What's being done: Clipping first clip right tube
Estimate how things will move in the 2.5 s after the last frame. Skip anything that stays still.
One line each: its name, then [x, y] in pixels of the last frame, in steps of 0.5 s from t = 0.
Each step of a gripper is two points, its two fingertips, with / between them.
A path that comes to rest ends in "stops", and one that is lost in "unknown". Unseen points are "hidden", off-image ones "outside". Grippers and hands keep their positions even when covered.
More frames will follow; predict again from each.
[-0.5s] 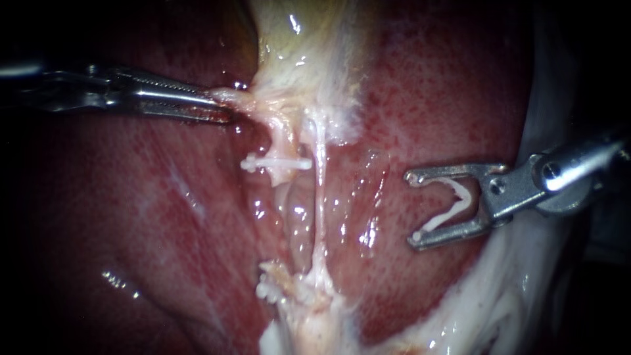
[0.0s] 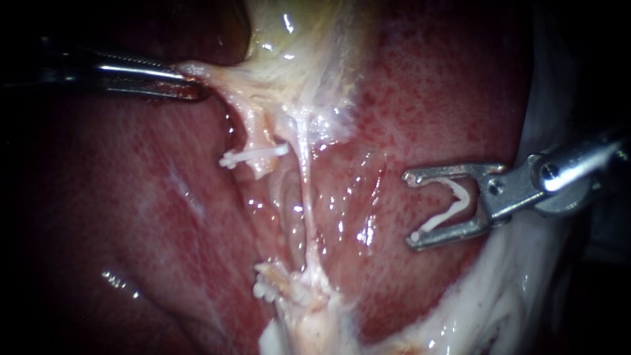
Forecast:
white surgical clip: [442, 206] [386, 237] [337, 240] [314, 247] [313, 254] [315, 254]
right gripper: [404, 177]/[409, 243] [355, 209]/[352, 270] [313, 216]/[303, 272] [280, 228]/[275, 282] [273, 241]/[276, 287] [275, 248]/[280, 282]

